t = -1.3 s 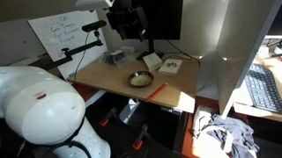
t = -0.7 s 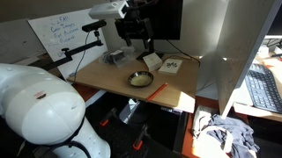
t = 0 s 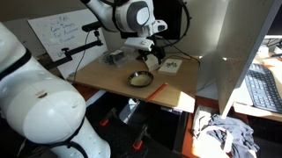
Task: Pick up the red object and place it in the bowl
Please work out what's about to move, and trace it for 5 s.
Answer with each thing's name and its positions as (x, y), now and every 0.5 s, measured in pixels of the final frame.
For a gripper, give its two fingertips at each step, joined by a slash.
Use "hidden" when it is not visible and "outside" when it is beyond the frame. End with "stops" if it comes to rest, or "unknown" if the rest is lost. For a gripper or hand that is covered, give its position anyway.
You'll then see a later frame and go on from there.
red tongs: (157, 92) (157, 92) (157, 92) (157, 92) (157, 92) (157, 92) (157, 92) (157, 92) (157, 91) (158, 80) (153, 77)
gripper: (160, 63)/(147, 60) (162, 73)/(151, 70) (160, 85)/(150, 82) (160, 87)/(152, 82) (164, 88)/(155, 83) (163, 88)/(154, 84) (164, 90)/(155, 86) (162, 91)/(158, 89) (161, 90)/(160, 90) (164, 77)/(164, 76) (146, 64)/(146, 63)

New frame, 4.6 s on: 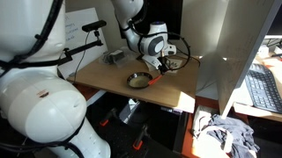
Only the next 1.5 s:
red tongs: (159, 77) (152, 77) (144, 78) (140, 79)
gripper: (163, 74)/(163, 74) (143, 63)/(142, 63) (143, 76)/(143, 76) (148, 76)/(143, 72)

